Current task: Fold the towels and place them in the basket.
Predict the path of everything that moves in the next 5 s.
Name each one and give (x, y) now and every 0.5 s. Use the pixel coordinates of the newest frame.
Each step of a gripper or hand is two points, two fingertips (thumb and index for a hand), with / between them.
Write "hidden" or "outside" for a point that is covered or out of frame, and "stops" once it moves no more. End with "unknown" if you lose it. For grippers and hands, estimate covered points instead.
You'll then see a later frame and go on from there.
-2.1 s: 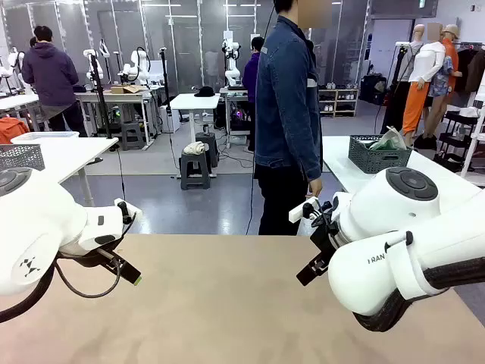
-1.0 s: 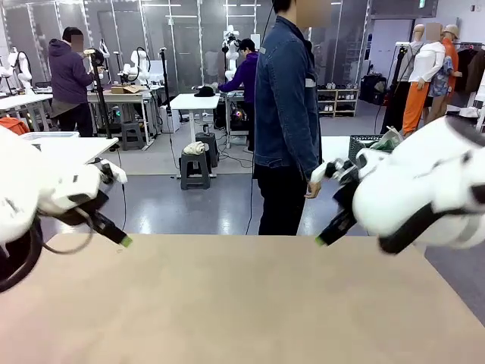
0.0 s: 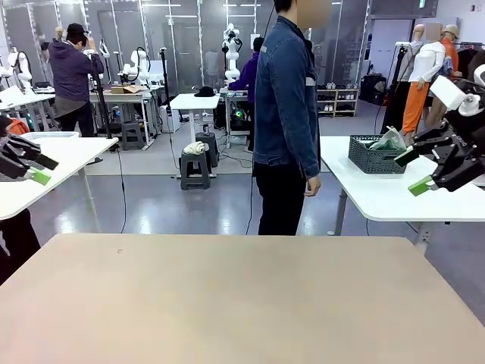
dark gray perforated basket: (380, 154) (380, 154) (380, 154) (380, 154) (379, 154) (378, 154) (373, 152) (360, 138) (372, 111) (376, 94) (376, 103)
green towels: (384, 145) (384, 145) (384, 145) (384, 145) (384, 145) (383, 144) (378, 142) (362, 131) (364, 118) (354, 137) (352, 141)
pale gray-green towel: (390, 140) (390, 140) (390, 140) (390, 140) (389, 140) (389, 140) (384, 138) (367, 132) hidden (363, 143) hidden
hand on the left: (316, 193)/(305, 196) (314, 188)/(303, 190) (315, 187)/(304, 189) (332, 181)/(321, 185) (358, 163)/(350, 171) (372, 153)/(370, 162) (380, 144)/(381, 154) (367, 133)/(367, 142) (378, 105)/(379, 114) (382, 93)/(385, 100) (380, 101)/(385, 107)
hand on the right: outside outside outside outside outside outside outside (348, 115)/(354, 119) (352, 97)/(359, 97) (352, 90)/(356, 86) (351, 97)/(356, 94)
robot's left gripper: (50, 182)/(58, 168) (50, 183)/(58, 170) (44, 184)/(53, 170) (27, 166)/(43, 151) (15, 154)/(35, 140) outside/(14, 130) outside/(14, 126) outside/(13, 126) outside/(12, 124) outside/(4, 110) outside
robot's right gripper: (397, 165)/(410, 191) (398, 167)/(411, 191) (400, 166)/(413, 191) (405, 160)/(419, 179) (421, 142)/(439, 156) (442, 140)/(461, 151) (443, 138)/(462, 148) (442, 139)/(461, 149) (443, 138)/(462, 149) (452, 126)/(473, 138) (456, 120)/(476, 132)

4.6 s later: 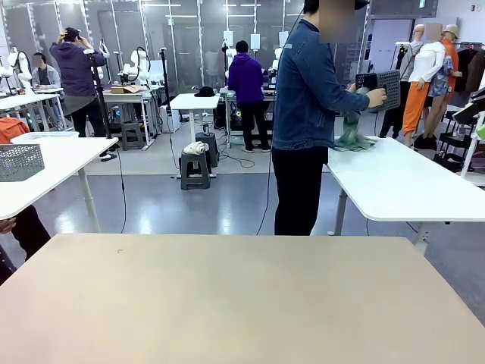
dark gray perforated basket: (377, 91) (376, 106) (375, 120) (379, 140) (422, 168) (449, 182) stops
light blue towel: (351, 125) (347, 132) (343, 138) hidden (351, 140) (350, 140) (348, 140) (348, 140) (348, 140) (348, 140) (341, 138)
hand on the left: (383, 90)/(386, 97) (379, 104)/(385, 109) (376, 117)/(383, 121) (382, 133)/(392, 139) (366, 164)/(370, 173) (339, 188)/(336, 196) (324, 199)/(316, 206) (331, 206)/(318, 211) (326, 201)/(313, 205) (324, 180)/(315, 185) (331, 150)/(327, 157)
hand on the right: (352, 89)/(355, 84) (351, 99)/(356, 97) (350, 110)/(356, 109) (351, 123)/(359, 123) (396, 146)/(406, 146) (410, 161)/(422, 162) (382, 164)/(395, 165) (340, 153)/(346, 152) (327, 133)/(330, 133) (331, 132)/(338, 132) (332, 124)/(340, 123)
robot's right gripper: (453, 124)/(475, 136) (456, 119)/(476, 131) (456, 117)/(472, 128) (457, 117)/(473, 128) (457, 117)/(473, 128) (457, 117)/(473, 128) (462, 113)/(477, 124) (463, 104)/(478, 115) stops

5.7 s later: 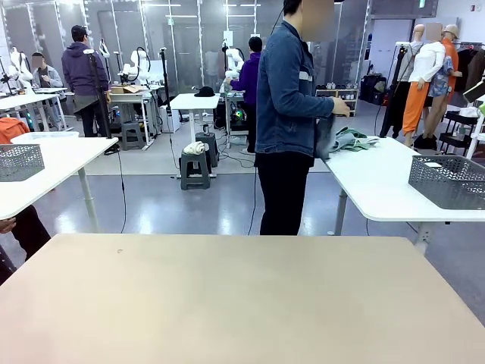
light blue towel: (324, 135) (321, 148) (285, 180) (252, 227) (236, 275) (222, 311) (218, 306) stops
hand on the left: (348, 108)/(349, 116) (328, 123)/(326, 130) (267, 151)/(264, 159) (214, 188)/(212, 197) (187, 223)/(186, 234) (165, 251)/(165, 263) (169, 249)/(168, 261) (182, 224)/(186, 234) (191, 228)/(190, 238) (228, 223)/(222, 231) (274, 214)/(264, 220)
hand on the right: (327, 107)/(333, 105) (333, 119)/(339, 122) (310, 145)/(314, 150) (291, 185)/(295, 192) (288, 229)/(293, 237) (285, 263)/(289, 272) (276, 258)/(281, 267) (296, 229)/(309, 235) (293, 201)/(299, 209) (305, 178)/(311, 183) (324, 154)/(330, 156)
robot's left gripper: outside outside outside outside outside outside outside outside outside (39, 153)/(63, 135) (75, 228)/(94, 200)
robot's right gripper: (464, 103)/(478, 114) (464, 103)/(478, 114) (464, 103)/(478, 114) (464, 103)/(478, 114) (464, 103)/(478, 114) (464, 103)/(478, 114) (464, 103)/(478, 114) (464, 103)/(478, 114) (457, 101)/(473, 112) (384, 118)/(391, 136) (328, 179)/(329, 208)

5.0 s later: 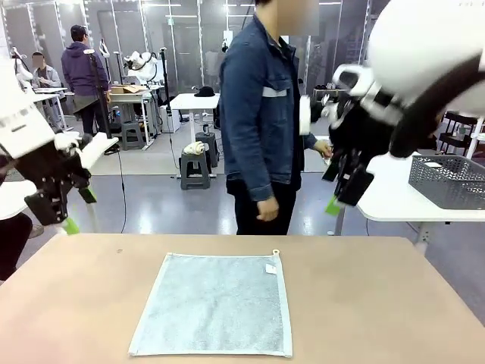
blue-gray towel: hidden hidden hidden hidden (354, 124) (349, 130) (347, 141) (364, 137) (389, 138) (361, 163) (360, 160)
hand on the left: (274, 214)/(264, 220) (312, 197)/(303, 202) outside outside outside (363, 127)/(361, 138) (369, 144)/(364, 155) (397, 122)/(397, 132) (393, 124)/(392, 133) (357, 161)/(351, 170) (383, 151)/(379, 160)
hand on the right: (324, 154)/(330, 156) outside outside (345, 95)/(351, 91) (345, 111)/(352, 109) (349, 115)/(355, 115) (352, 116)/(361, 115) (366, 108)/(376, 105) (367, 106)/(375, 102) outside outside
robot's left gripper: (75, 228)/(94, 200) (66, 246)/(81, 216) (68, 246)/(84, 216) (85, 268)/(100, 235) (107, 309)/(121, 273) (116, 328)/(130, 291) (122, 339)/(136, 303) (125, 339)/(138, 303) (126, 342)/(140, 305) (131, 362)/(144, 324) outside/(144, 330)
robot's right gripper: (328, 179)/(329, 208) (321, 223)/(321, 253) (320, 222)/(321, 252) (308, 240)/(312, 274) (301, 280)/(306, 319) (290, 299)/(289, 339) (284, 307)/(283, 349) (282, 311)/(282, 354) (282, 311)/(282, 354) (285, 321)/(286, 362) (285, 331)/outside

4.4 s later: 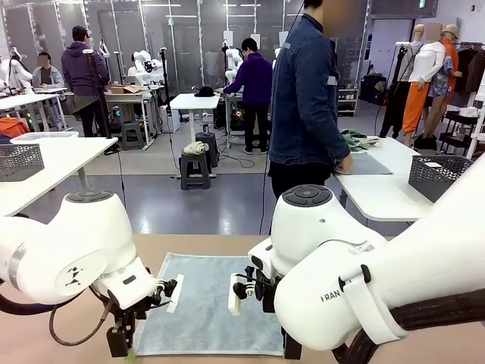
light blue towel: (217, 305) (217, 305) (217, 305) (217, 305) (217, 305) (217, 305) (217, 305) (217, 304) (217, 303) (218, 293) (218, 285)
hand on the left: (351, 164)/(345, 172) (380, 149)/(376, 159) (393, 155)/(390, 165) (379, 164)/(379, 173) (362, 174)/(363, 182) (340, 184)/(337, 192) (326, 191)/(320, 198) (344, 184)/(337, 192) (361, 176)/(355, 186) (365, 167)/(362, 176) (374, 168)/(373, 177)
hand on the right: outside outside (339, 144)/(345, 147) outside outside outside (369, 146)/(377, 145) (355, 147)/(362, 147) (342, 149)/(348, 150) outside outside
robot's left gripper: (131, 358)/(143, 320) outside/(144, 330) outside/(143, 336) outside/(143, 338) (135, 361)/(142, 340) (140, 348)/(140, 348) (139, 349)/(140, 346) (140, 349)/(141, 346) (147, 334)/(147, 331) (159, 282)/(159, 280) (165, 268)/(165, 265)
robot's right gripper: (284, 318)/(285, 360) (285, 330)/outside (284, 335)/outside (284, 337)/outside (284, 344)/(285, 362) (285, 351)/(285, 352) (285, 351)/(285, 354) (286, 351)/(286, 354) (281, 334)/(281, 337) (278, 288)/(278, 290) (278, 274)/(278, 276)

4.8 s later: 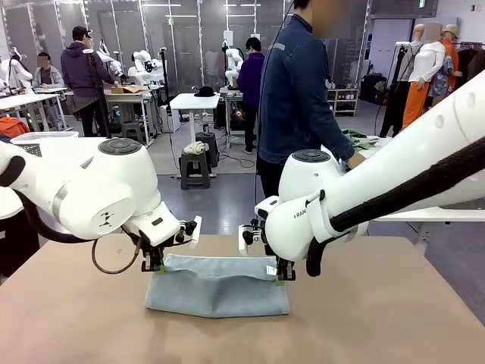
light blue towel: (218, 287) (219, 281) (219, 276) stops
hand on the left: (367, 162)/(367, 171) (385, 177)/(384, 185) (403, 191)/(400, 200) outside outside outside (333, 210)/(322, 213) outside (315, 189)/(308, 193) (308, 187)/(299, 189) (313, 185)/(305, 187)
robot's left gripper: (160, 272)/(160, 270) (171, 258)/(172, 256) (171, 248)/(171, 246) (165, 250)/(165, 248) (163, 254)/(163, 239) (155, 250)/(157, 227) (125, 234)/(132, 212) (116, 239)/(126, 216) (115, 237)/(125, 215) (115, 238)/(125, 215) (118, 235)/(126, 213)
robot's right gripper: (279, 282)/(279, 284) (276, 263)/(276, 265) (276, 254)/(276, 256) (281, 253)/(281, 256) (276, 241)/(277, 257) (278, 227)/(279, 250) (290, 218)/(286, 241) (305, 231)/(282, 237) (306, 248)/(277, 233) stops

